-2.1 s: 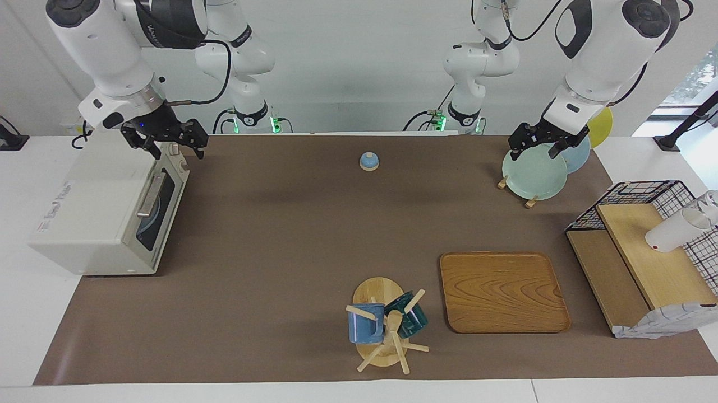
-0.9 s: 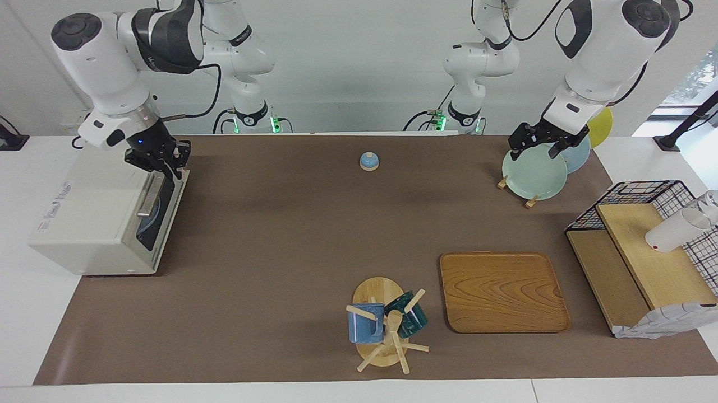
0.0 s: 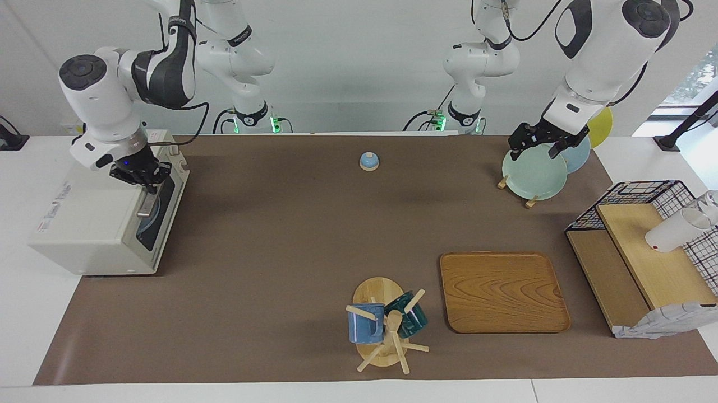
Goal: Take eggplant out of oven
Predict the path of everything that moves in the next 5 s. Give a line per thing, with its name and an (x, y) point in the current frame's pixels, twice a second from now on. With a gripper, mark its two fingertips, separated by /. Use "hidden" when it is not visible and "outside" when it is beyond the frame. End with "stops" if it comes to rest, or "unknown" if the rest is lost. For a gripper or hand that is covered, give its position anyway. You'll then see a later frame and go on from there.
toaster oven door: (160, 210) (170, 211) (184, 216) (191, 222) stops
light blue plate: (145, 210) (145, 210) (147, 210) (151, 212) (154, 213) (156, 214) (156, 214) (157, 215) (158, 215) (181, 214) (252, 205)
dark purple eggplant: hidden hidden (146, 212) (152, 213) (156, 214) (159, 215) (159, 215) (159, 215) (160, 215) (184, 215) (252, 205)
robot's right gripper: (152, 190)/(153, 190) (161, 193)/(161, 193) (213, 213)/(213, 213) (224, 225)/(224, 225) (227, 228)/(227, 228) (229, 229)/(229, 229) (236, 221)/(237, 221) (193, 209)/(213, 209) (186, 213)/(198, 212) (197, 210)/(199, 210) (297, 185)/(298, 185)

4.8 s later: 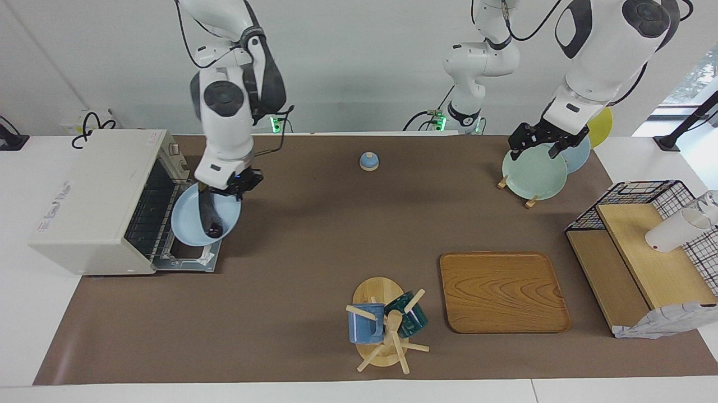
toaster oven door: (195, 226) (195, 226) (195, 226) (195, 226) (195, 226) (195, 226) (195, 226) (194, 225) (182, 216) (164, 211) (160, 210)
light blue plate: (205, 214) (310, 195) (371, 213) (373, 217) (374, 218) stops
dark purple eggplant: (209, 214) (307, 195) (361, 215) (371, 216) (376, 217) (376, 217) (376, 217) (376, 217) (375, 219) (382, 223) (449, 242)
robot's left gripper: (516, 157)/(552, 155) (516, 157)/(552, 155) (516, 157)/(552, 155) (516, 157)/(552, 155) (515, 157)/(551, 155) (468, 163)/(502, 159) (393, 189)/(423, 183) (358, 215)/(385, 208) (360, 219)/(377, 214) (369, 220)/(376, 218) (437, 234)/(445, 232)
robot's right gripper: (241, 198)/(242, 198) (342, 184)/(343, 184) (399, 205)/(400, 204) (395, 210)/(405, 209) (320, 216)/(322, 216) (259, 216)/(259, 216) (231, 226)/(232, 226) (228, 231)/(228, 231) (209, 221)/(209, 221) (165, 203)/(166, 203) (144, 180)/(159, 177)

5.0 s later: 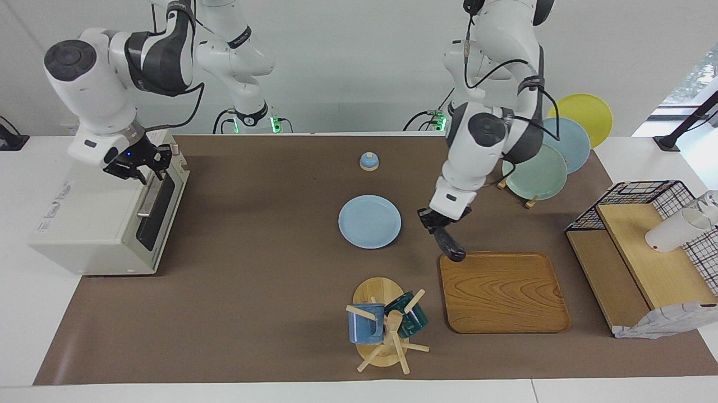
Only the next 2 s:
dark purple eggplant: (447, 241) (508, 278) (509, 288) (507, 295) (506, 293)
robot's left gripper: (432, 233)/(440, 231) (496, 264)/(504, 263) (500, 286)/(508, 286) (500, 281)/(530, 279) (528, 213)/(563, 210)
robot's right gripper: (145, 181)/(158, 178) (151, 171)/(192, 163) (160, 170)/(201, 164) (151, 167)/(192, 163) (148, 163)/(190, 159)

